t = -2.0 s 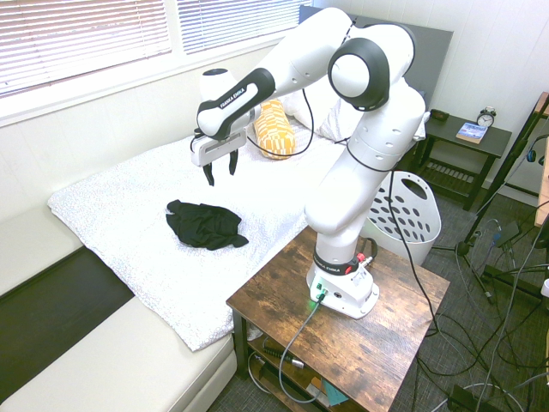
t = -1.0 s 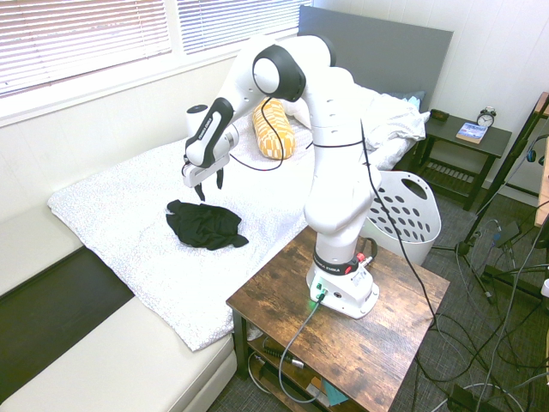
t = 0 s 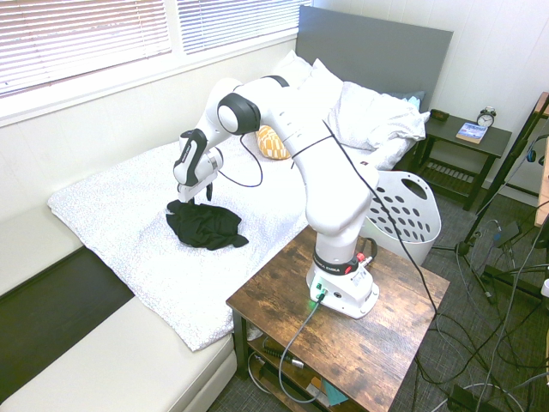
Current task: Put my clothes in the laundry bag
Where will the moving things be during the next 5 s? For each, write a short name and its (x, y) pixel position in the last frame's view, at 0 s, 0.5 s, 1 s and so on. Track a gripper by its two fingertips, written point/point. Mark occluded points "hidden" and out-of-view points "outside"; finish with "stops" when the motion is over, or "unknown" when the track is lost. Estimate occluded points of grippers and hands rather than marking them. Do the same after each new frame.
black garment: (204, 225) (204, 225) (204, 226) (204, 226) (204, 227) (204, 227) (204, 227) (204, 226) (204, 220) (201, 203) (193, 177)
robot gripper: (194, 212)/(209, 201) (192, 215)/(207, 204) (193, 218)/(208, 209) (194, 222)/(210, 213) (196, 223)/(211, 215) (198, 221)/(208, 216) (200, 220)/(206, 217) (201, 216)/(204, 214) (196, 196)/(199, 195) (189, 164)/(194, 164) (183, 122)/(188, 123)

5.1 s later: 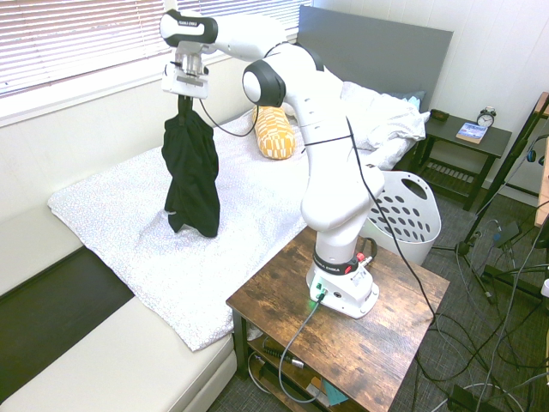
black garment: (192, 173) (236, 135) (270, 124) (313, 121) (350, 125) (376, 135) (392, 149) (383, 188) (379, 203) (377, 212) (376, 220)
robot gripper: (182, 117)/(187, 118) (223, 71)/(228, 72) (265, 55)/(270, 56) (313, 48)/(319, 50) (354, 52)/(359, 54) (383, 67)/(388, 68) (398, 91)/(403, 93) (386, 142)/(390, 143) (380, 164)/(385, 164) (376, 178)/(381, 179) (373, 191)/(378, 192)

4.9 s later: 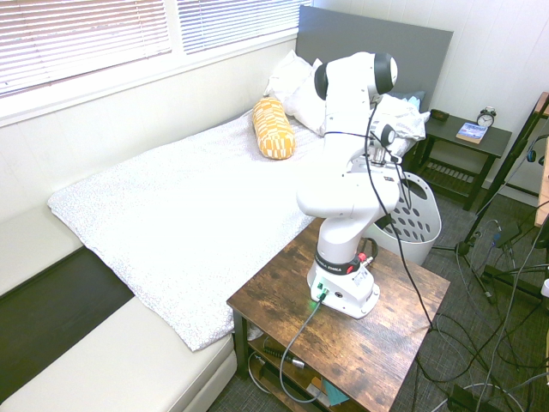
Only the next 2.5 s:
black garment: (376, 220) (379, 220) (374, 223) (367, 227) hidden hidden
robot gripper: (373, 191)/(377, 191) (372, 192)/(383, 193) (356, 187)/(380, 187) (341, 174)/(366, 172) (311, 153)/(335, 148) (267, 155)/(288, 148)

